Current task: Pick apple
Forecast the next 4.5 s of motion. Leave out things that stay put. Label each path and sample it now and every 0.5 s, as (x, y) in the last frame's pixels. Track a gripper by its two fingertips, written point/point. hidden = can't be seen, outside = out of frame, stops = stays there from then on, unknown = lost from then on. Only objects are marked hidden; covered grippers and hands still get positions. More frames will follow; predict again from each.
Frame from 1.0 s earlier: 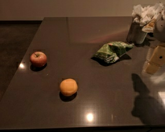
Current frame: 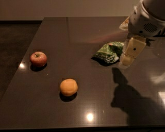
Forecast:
red apple: (38, 60) (38, 60) (38, 60) (38, 60) (38, 60) (38, 60) (38, 60) (38, 60) (38, 60) (42, 57)
robot gripper: (123, 67)/(121, 28) (103, 65)/(105, 29) (83, 64)/(89, 31) (66, 63)/(74, 33) (54, 65)/(63, 36) (44, 68)/(55, 40) (37, 70)/(47, 43) (32, 70)/(42, 47) (31, 70)/(39, 52) (37, 66)/(42, 53)

